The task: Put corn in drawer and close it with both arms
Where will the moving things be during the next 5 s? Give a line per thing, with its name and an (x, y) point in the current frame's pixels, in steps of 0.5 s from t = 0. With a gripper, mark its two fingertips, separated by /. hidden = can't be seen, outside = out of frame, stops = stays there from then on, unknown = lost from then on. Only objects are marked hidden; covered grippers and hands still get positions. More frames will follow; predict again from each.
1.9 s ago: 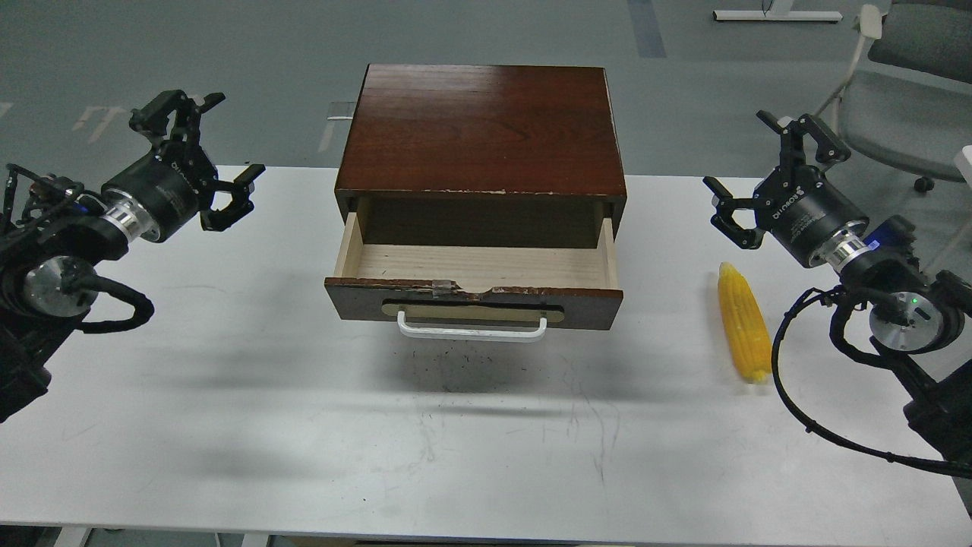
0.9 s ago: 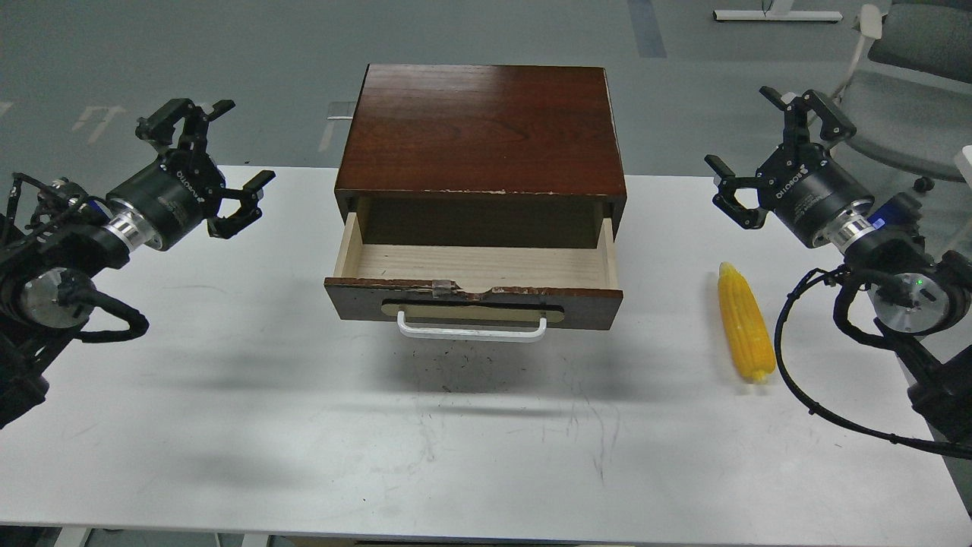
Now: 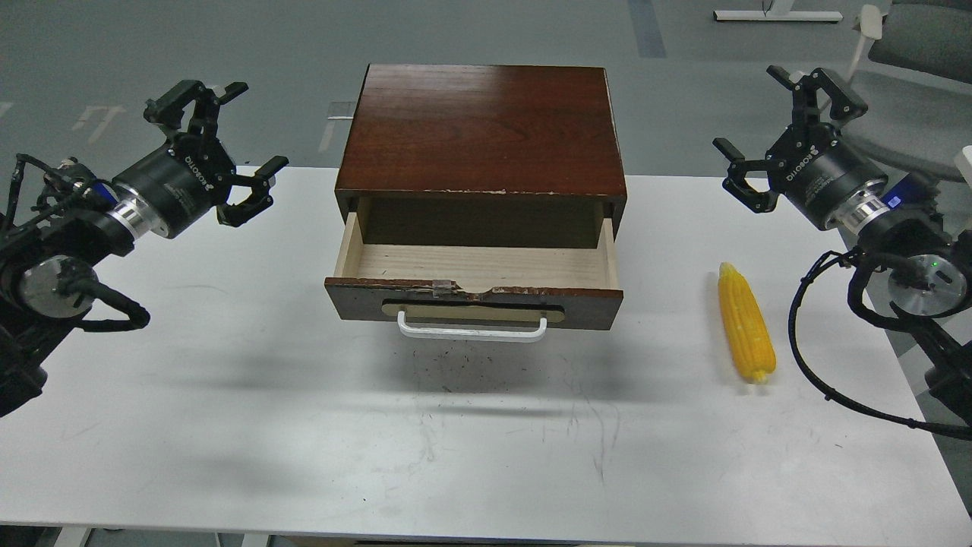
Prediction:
yellow corn cob: (746, 322) (746, 322) (746, 322) (746, 322) (741, 321) (734, 257) (627, 140) (500, 196) (480, 224) (496, 231) (493, 259)
robot's right gripper: (773, 70)/(721, 136) (770, 84)/(751, 151) (771, 237)/(825, 245) (728, 290)/(777, 290) (732, 315)/(734, 315) (730, 279)/(730, 279) (644, 88)/(644, 88) (492, 224)/(492, 224) (489, 265)/(490, 189) (497, 254)/(501, 179) (441, 206)/(456, 126)

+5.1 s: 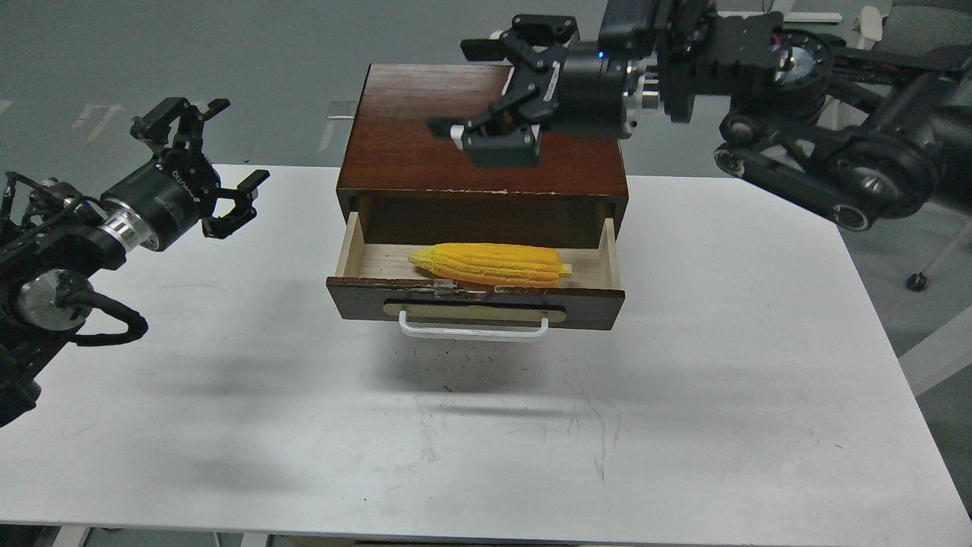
robot's left gripper: (216, 97)/(258, 161) (151, 44)/(186, 113) (231, 44)/(199, 51) (371, 180)/(371, 180) (408, 296)/(408, 296) (432, 346)/(432, 346) (422, 355)/(422, 355) (455, 366)/(455, 366) (443, 351)/(443, 351) (447, 352)/(447, 352) (445, 338)/(445, 338)
robot's right gripper: (433, 140)/(462, 67) outside/(752, 4) (875, 79)/(817, 140) (868, 109)/(814, 167) (850, 119)/(800, 176) (846, 121)/(796, 178) (839, 123)/(791, 181) (836, 126)/(789, 183) (838, 128)/(790, 185) stops

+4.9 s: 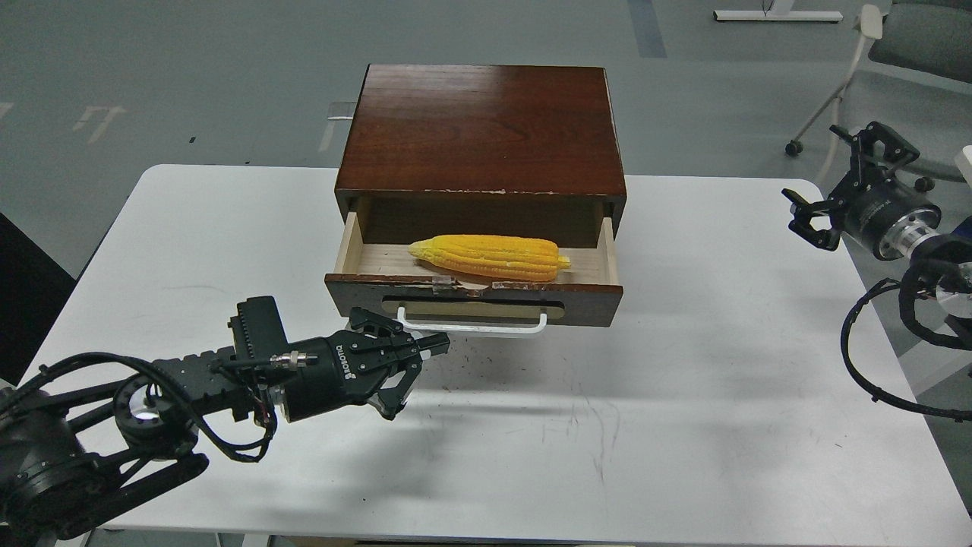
yellow corn cob: (491, 258) (492, 245) (493, 241) (493, 233) (492, 220) (492, 211) hidden hidden hidden hidden hidden
wooden drawer with white handle: (475, 269) (477, 260) (478, 255) (478, 245) (478, 231) (479, 222) (480, 213) (480, 207) (480, 205) stops
robot's left gripper: (448, 343)/(448, 343) (452, 332)/(452, 332) (460, 326)/(460, 326) (470, 316)/(470, 316) (471, 288)/(471, 288) (474, 284)/(474, 284) (470, 259)/(470, 259) (466, 256)/(466, 256) (469, 260)/(469, 260) (472, 254)/(472, 254) (475, 254)/(475, 254)

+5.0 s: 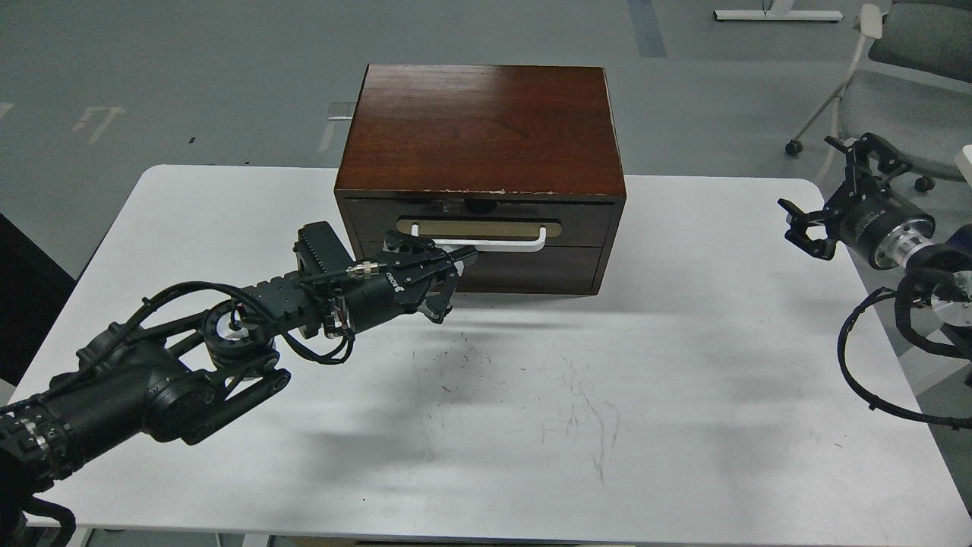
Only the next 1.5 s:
robot's left gripper: (474, 254)/(474, 254) (474, 251)/(474, 251) (462, 303)/(431, 239) (322, 66)/(294, 81)
robot's right gripper: (830, 143)/(785, 199) (829, 142)/(784, 199) (836, 141)/(791, 198) (784, 97)/(740, 157)

